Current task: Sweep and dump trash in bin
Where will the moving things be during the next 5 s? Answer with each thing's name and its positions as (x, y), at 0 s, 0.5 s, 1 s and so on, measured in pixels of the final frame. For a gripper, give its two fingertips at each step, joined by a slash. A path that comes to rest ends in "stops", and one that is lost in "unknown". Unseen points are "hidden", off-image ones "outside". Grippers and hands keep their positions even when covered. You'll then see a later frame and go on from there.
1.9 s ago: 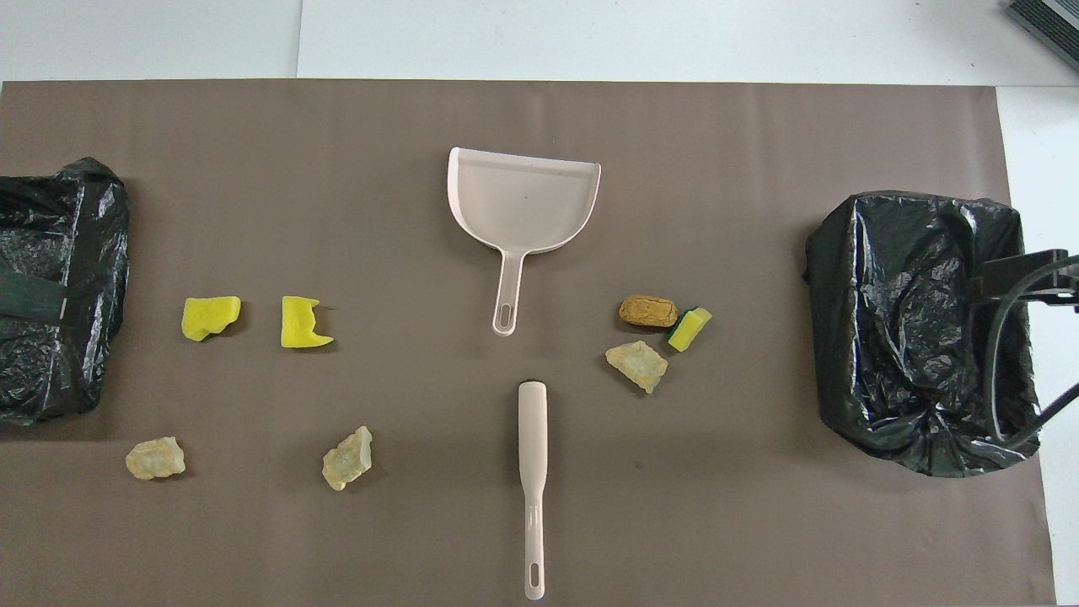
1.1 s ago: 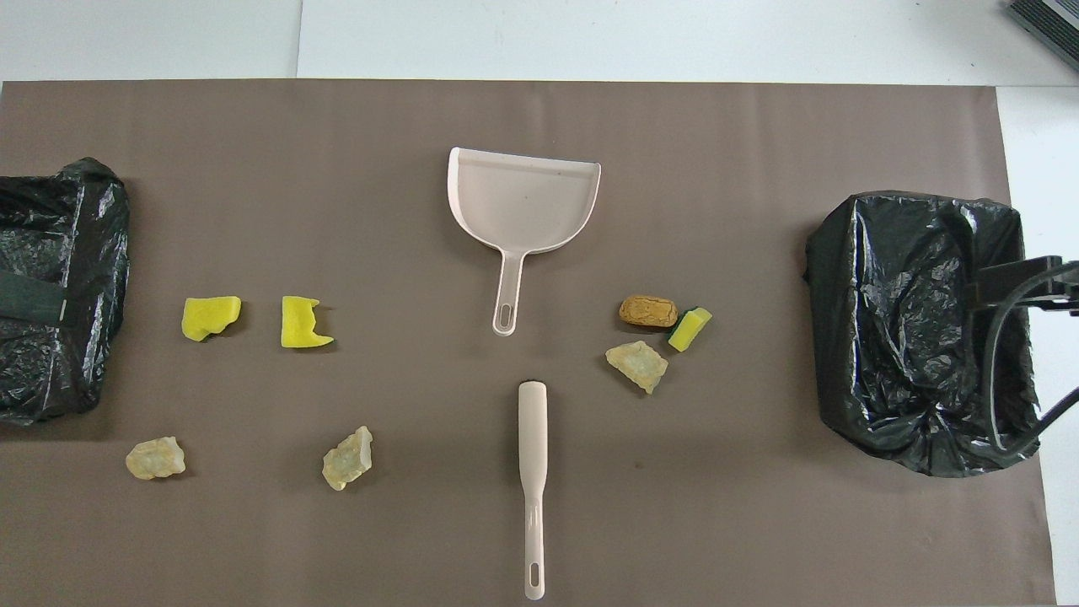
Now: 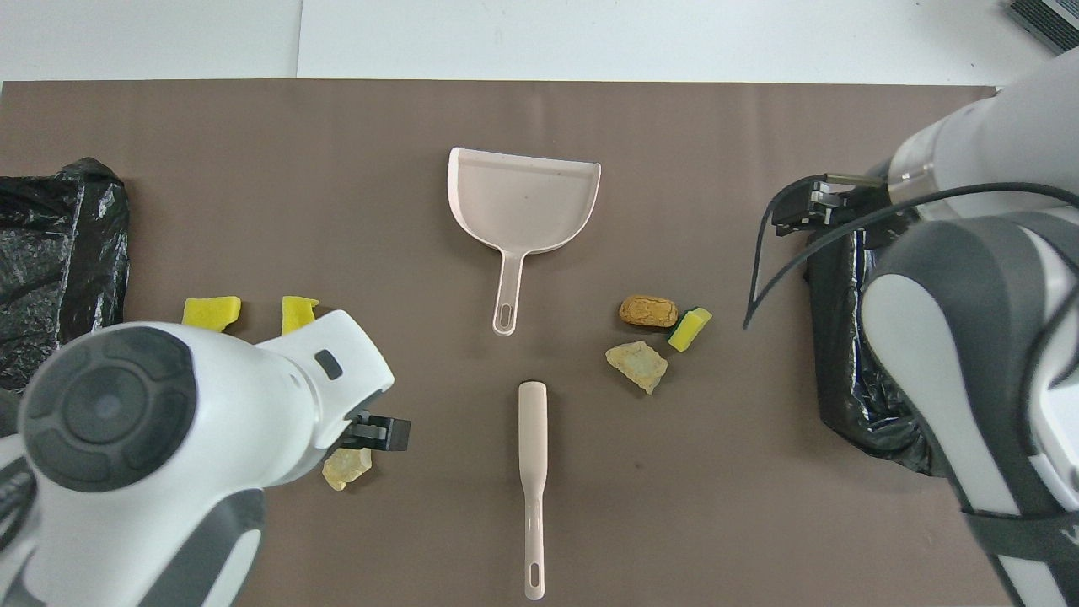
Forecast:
beige dustpan: (521, 226) (521, 226) (521, 226) (521, 226) (521, 226) (521, 226) (527, 225) (529, 220) (530, 212) (526, 280) (529, 345)
beige hand brush: (533, 489) (533, 489) (533, 489) (533, 489) (474, 493) (396, 496) (317, 447) (269, 397) (199, 415) (107, 478) (106, 522)
notched yellow sponge piece: (303, 322) (303, 322) (303, 322) (303, 322) (303, 322) (303, 322) (297, 318) (287, 310) stops
oblong pale bread chunk: (347, 459) (347, 459) (347, 459) (347, 459) (347, 459) (346, 457) (317, 445) (293, 437) stops
robot's left gripper: (383, 429)/(297, 418) (516, 506)/(444, 496) (565, 527)/(502, 519) (552, 533)/(518, 528) (500, 549)/(482, 547) (393, 552)/(374, 547) (313, 495)/(296, 489) (262, 416)/(245, 410) (202, 463)/(180, 464) (114, 520)/(89, 527) (120, 565)/(97, 575)
robot's right gripper: (861, 237)/(780, 225) (673, 222)/(610, 200) (560, 264)/(498, 242) (540, 281)/(479, 261) (544, 295)/(484, 277) (523, 303)/(486, 292) (514, 306)/(494, 301) (530, 298)/(508, 295) (576, 304)/(551, 310) (625, 364)/(605, 380) (647, 382)/(639, 404)

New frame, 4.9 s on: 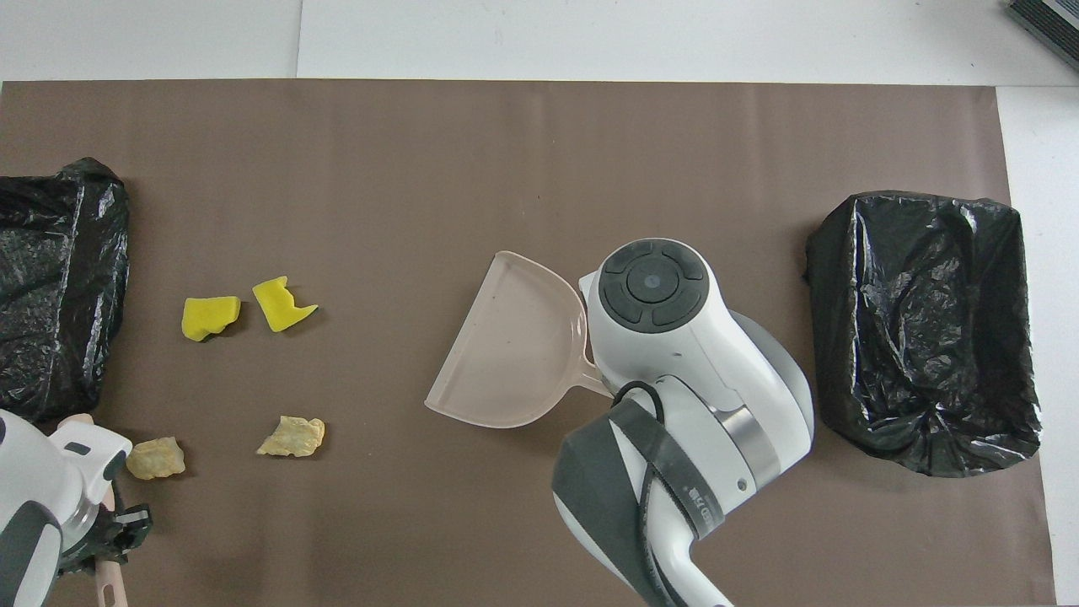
beige dustpan: (526, 346) (550, 344) (534, 356) (514, 359) (514, 362) (516, 369) stops
beige hand brush: (98, 528) (158, 484) (283, 429) (292, 378) (221, 312) (199, 253) (205, 261) (237, 322) (222, 351) (149, 346) (168, 351)
notched yellow sponge piece: (283, 305) (283, 305) (283, 305) (292, 270) (283, 243) (276, 238) (308, 270) (332, 309) (336, 320) stops
rounded pale bread chunk: (155, 457) (190, 447) (321, 398) (327, 378) stops
oblong pale bread chunk: (292, 437) (292, 437) (335, 437) stops
robot's left gripper: (114, 559)/(91, 569) (175, 525)/(153, 532) (300, 466)/(281, 470) (308, 418)/(287, 422) (214, 357)/(195, 353) (181, 296)/(164, 288) (177, 296)/(163, 285) (212, 352)/(200, 340) (202, 399)/(186, 387) (124, 383)/(103, 380) (173, 395)/(153, 398)
robot's right gripper: (643, 384)/(633, 407) (665, 352)/(661, 375) (643, 356)/(640, 379) (620, 365)/(617, 387) (621, 367)/(618, 389) (620, 371)/(617, 393) stops

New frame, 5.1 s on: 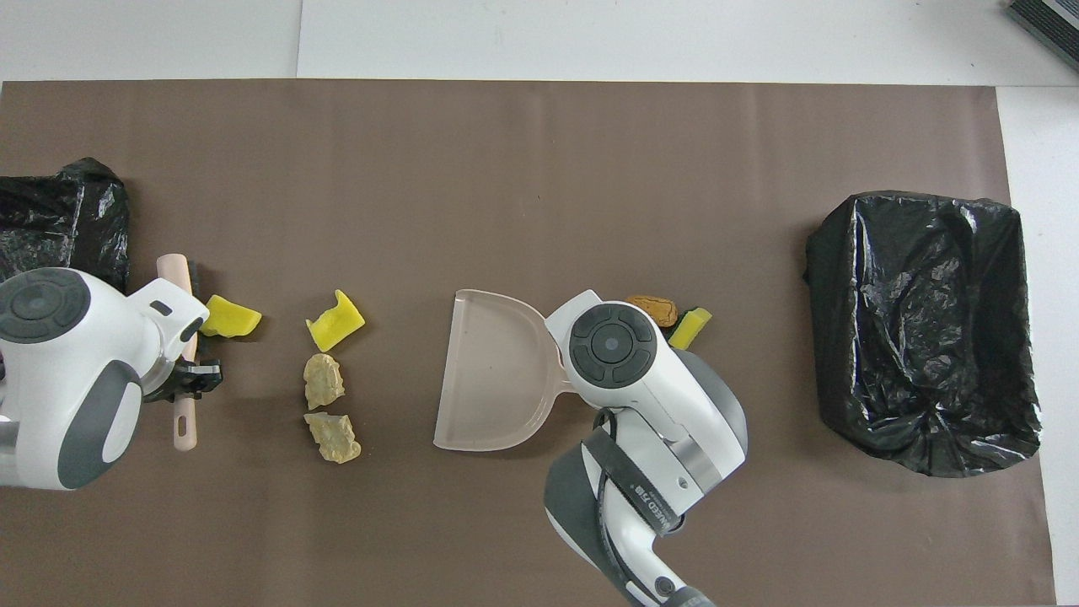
beige hand brush: (179, 352) (297, 349) (411, 390) (395, 430) (294, 452) (297, 460) (379, 408) (458, 431) (405, 485) (343, 526) (366, 480)
yellow sponge piece: (229, 317) (346, 307) (477, 345) (496, 351) (496, 351) (496, 351) (496, 351) (527, 362) stops
notched yellow sponge piece: (335, 320) (388, 327) (501, 384) (518, 393) (518, 393) (518, 393) (518, 393) (519, 403) stops
rounded pale bread chunk: (324, 379) (324, 379) (324, 379) (324, 379) (324, 379) (324, 379) (404, 336) (493, 359) (451, 356) stops
oblong pale bread chunk: (334, 437) (334, 437) hidden hidden (334, 437) (334, 437) hidden (374, 427) hidden (374, 427) (391, 423)
robot's left gripper: (194, 391)/(175, 394) (305, 389)/(287, 389) (403, 429)/(386, 425) (401, 470)/(382, 469) (317, 489)/(296, 496) (322, 499)/(304, 507) (391, 447)/(373, 449) (463, 476)/(445, 473) (421, 526)/(401, 528) (374, 563)/(355, 573) (394, 517)/(377, 526)

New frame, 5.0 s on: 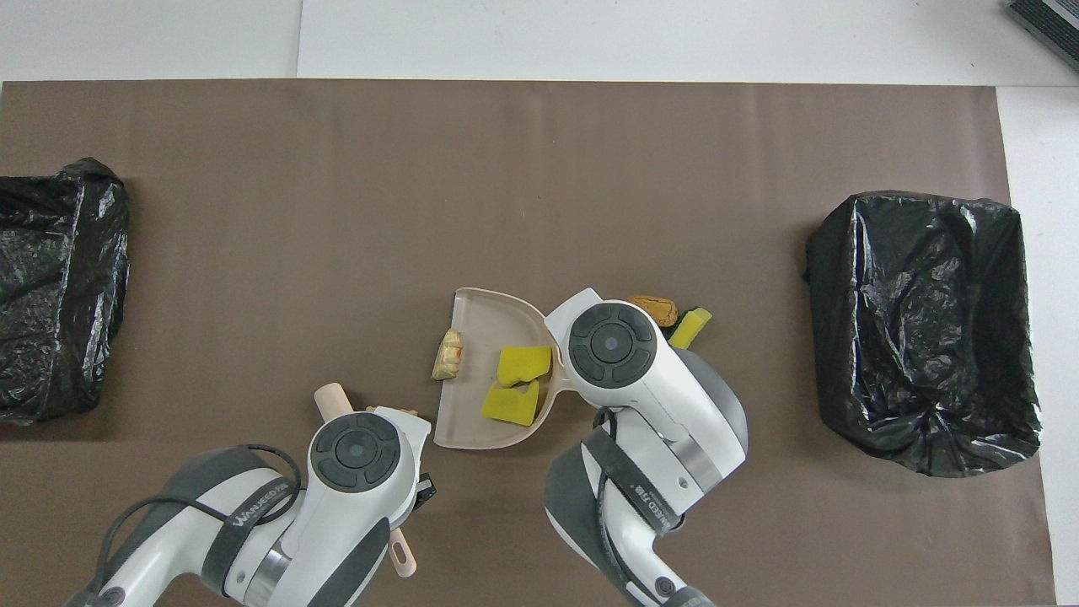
beige dustpan: (516, 373) (516, 373) (516, 373) (516, 373) (516, 371) (517, 361) (534, 336) (588, 287) (733, 240) (912, 219) (1018, 274)
beige hand brush: (366, 479) (410, 414) (461, 416) (460, 410) (440, 415) (402, 452) (394, 504) (440, 545) (484, 563) (501, 571) (503, 569)
yellow sponge piece: (524, 364) (525, 364) (531, 361) (531, 360) (527, 358) (525, 349) (545, 325) (606, 280) (752, 239) (931, 224) (1030, 274)
notched yellow sponge piece: (511, 403) (512, 402) (523, 396) (523, 395) (520, 393) (518, 385) (536, 363) (594, 320) (737, 282) (908, 267) (1016, 315)
rounded pale bread chunk: (450, 356) (456, 354) (492, 352) (495, 348) (485, 346) (481, 341) (498, 315) (554, 263) (701, 212) (886, 187) (974, 250)
oblong pale bread chunk: (391, 423) hidden hidden hidden hidden (478, 402) (491, 379) (540, 336) (673, 289) (840, 259) (952, 318)
robot's left gripper: (394, 516)/(377, 525) (429, 449)/(411, 451) (473, 458)/(456, 457) (468, 455)/(451, 455) (457, 450)/(439, 450) (409, 495)/(388, 496) (398, 552)/(377, 554) (445, 596)/(425, 598) outside outside outside
robot's right gripper: (616, 373)/(613, 394) (616, 372)/(613, 394) (617, 372)/(614, 394) (617, 372)/(614, 393) (617, 371)/(614, 393) (616, 365)/(613, 387) (638, 339)/(634, 362) (705, 307)/(700, 331) (865, 286)/(856, 312) (1051, 288)/(1037, 312) outside

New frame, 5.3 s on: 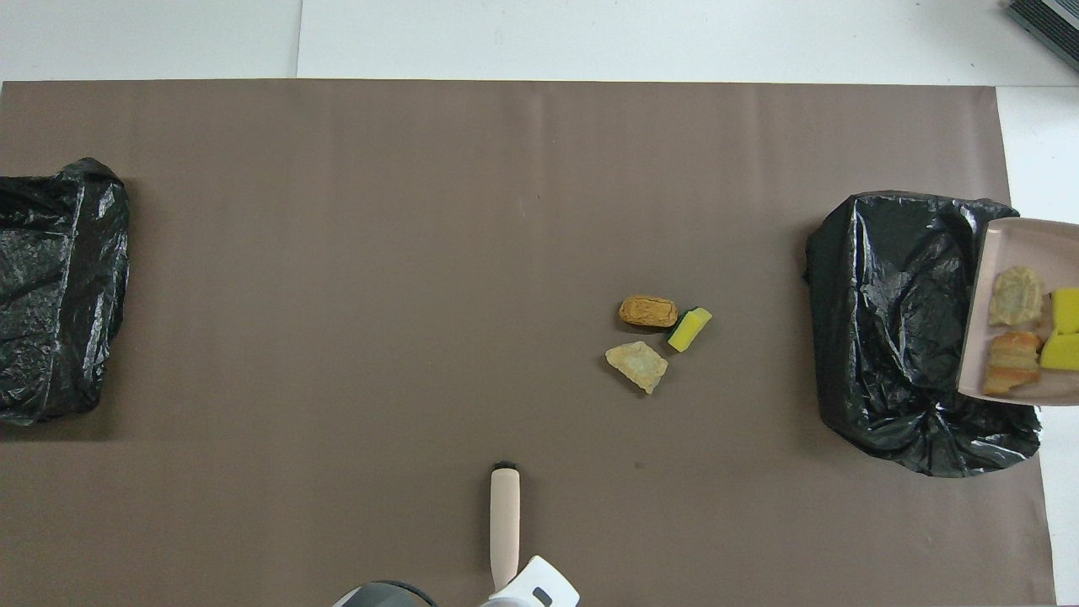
beige dustpan: (1072, 315) (1076, 316) (1075, 316) (1077, 305) (979, 262) (776, 231) (623, 244) (556, 254) (498, 264) stops
yellow sponge piece: (1077, 310) (1043, 308) (990, 311) (973, 314) stops
notched yellow sponge piece: (1072, 351) (1049, 351) (997, 352) (985, 354) stops
rounded pale bread chunk: (1015, 297) (980, 307) (928, 311) stops
oblong pale bread chunk: (1012, 363) (985, 365) (940, 366) stops
robot's left gripper: outside (522, 551)/(453, 557) (440, 422)/(358, 417) (309, 327)/(214, 321) (206, 312)/(103, 309) (190, 303)/(86, 300) (169, 301)/(65, 289) (143, 307)/(39, 297) (141, 308)/(35, 298) (142, 308)/(38, 298) (256, 263)/(167, 246)
robot's right gripper: outside outside outside outside outside (848, 337)/(819, 347) (638, 339)/(613, 339) (508, 352)/(485, 351) (502, 345)/(479, 344) (545, 349)/(480, 343) (594, 423)/(514, 420)

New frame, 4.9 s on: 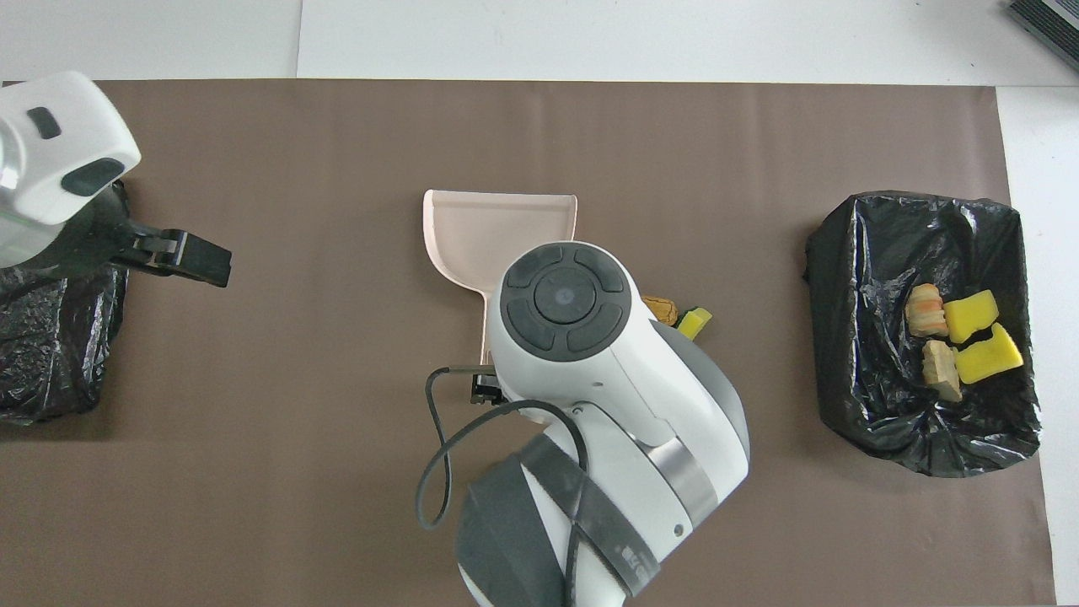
beige dustpan: (499, 268) (499, 268) (499, 268) (499, 268) (499, 266) (497, 244) (465, 221) (471, 262) (493, 318) (502, 338) (502, 349)
beige hand brush: (504, 567) (504, 567) (504, 567) (504, 567) (504, 567) (505, 567) (514, 571) (570, 560) (665, 498) (730, 380) (745, 346)
robot's left gripper: (230, 270)/(137, 255) (418, 250)/(346, 232) (494, 278)/(431, 261) (527, 321)/(469, 305) (512, 318)/(478, 311) (480, 298)/(459, 292) (414, 272)/(400, 255) (406, 300)/(398, 279) (439, 350)/(435, 328) (441, 363)/(436, 341) (439, 378)/(435, 356)
robot's right gripper: (589, 407)/(510, 403) (608, 457)/(525, 456) (579, 566)/(501, 564) (568, 595)/(499, 587) outside outside outside outside (682, 580)/(660, 580) (783, 401)/(763, 407) (761, 391)/(743, 398)

